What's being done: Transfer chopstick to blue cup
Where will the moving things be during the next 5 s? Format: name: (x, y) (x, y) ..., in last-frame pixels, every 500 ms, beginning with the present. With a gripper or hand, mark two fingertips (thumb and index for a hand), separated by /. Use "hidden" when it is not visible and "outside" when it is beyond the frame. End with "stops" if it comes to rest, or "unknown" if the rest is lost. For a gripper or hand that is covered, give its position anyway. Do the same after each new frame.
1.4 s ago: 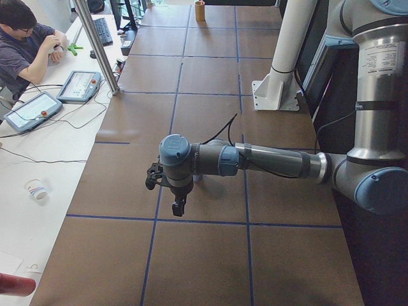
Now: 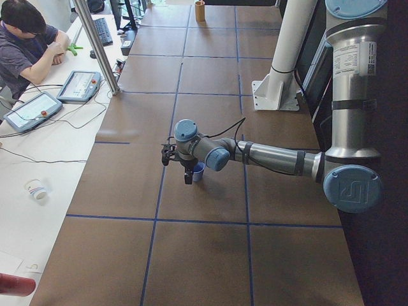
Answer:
blue cup: (198, 171) (198, 171) (198, 171) (195, 148) (192, 119) (198, 95) (201, 83) (201, 85) stops
robot's left gripper: (191, 182)/(192, 165) (194, 183)/(196, 166) (195, 182)/(197, 169) (196, 165)/(197, 164) (191, 120)/(191, 120) (203, 88)/(203, 87) (203, 88)/(202, 87) (205, 88)/(205, 88) (205, 89)/(204, 87) (205, 90)/(202, 80) (201, 81)/(198, 69)

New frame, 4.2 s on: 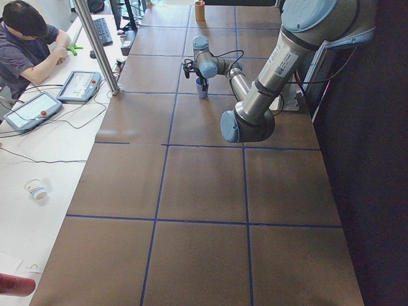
hand on the left: (65, 48)/(68, 52) (65, 48)/(68, 52) (65, 48)/(68, 51) (64, 48)/(68, 51) (64, 48)/(68, 51) (64, 48)/(68, 51) (64, 47)/(68, 51) (63, 45)/(66, 47) (47, 35)/(47, 34) (32, 26)/(28, 21) (30, 25)/(26, 19)
robot's left gripper: (205, 90)/(204, 86) (204, 88)/(201, 76) (200, 81)/(197, 68) (198, 88)/(196, 75) (191, 104)/(191, 90) (187, 112)/(188, 98) (187, 111)/(188, 97) (188, 109)/(190, 95) (189, 108)/(191, 94) (190, 107)/(191, 93) (191, 105)/(192, 91)

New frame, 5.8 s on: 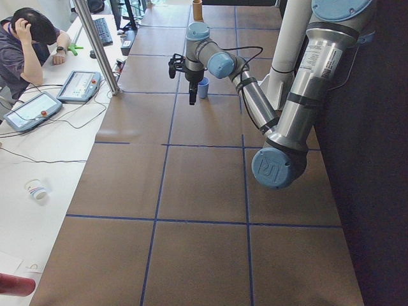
pink chopstick: hidden hidden hidden hidden hidden hidden (193, 20) (206, 44) (209, 56) (209, 66) (209, 71)
hand on the left: (30, 25)/(26, 20) (31, 26)/(27, 21) (32, 26)/(28, 21) (33, 27)/(30, 22) (35, 28)/(32, 22) (36, 29)/(34, 23) stops
robot's left gripper: (192, 105)/(193, 90) (193, 102)/(194, 88) (195, 100)/(195, 85) (195, 101)/(195, 86) (196, 107)/(196, 92) (192, 124)/(194, 109) (180, 147)/(185, 131) (170, 177)/(178, 158) (175, 192)/(183, 172) stops
robot's right gripper: outside outside outside outside outside outside (200, 14)/(201, 14) (212, 37)/(212, 36) (215, 56)/(215, 55) (214, 62)/(214, 61) (213, 64)/(214, 62)

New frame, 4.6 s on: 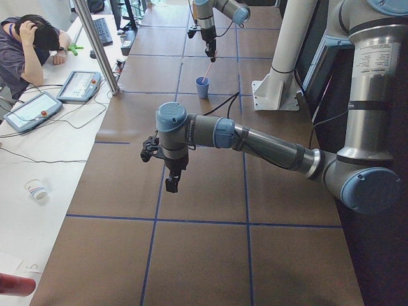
pink chopstick: (209, 68) (209, 72) (209, 76) (208, 80) stops
robot's left gripper: (176, 191)/(183, 171) (176, 192)/(184, 171) (176, 195)/(184, 174) (178, 216)/(184, 194) (177, 229)/(183, 205) (176, 231)/(181, 207) stops
robot's right gripper: (214, 62)/(215, 61) (213, 65)/(214, 61) (203, 59)/(207, 51) (196, 42)/(198, 34) (190, 19)/(189, 11) (190, 2)/outside outside outside outside stops

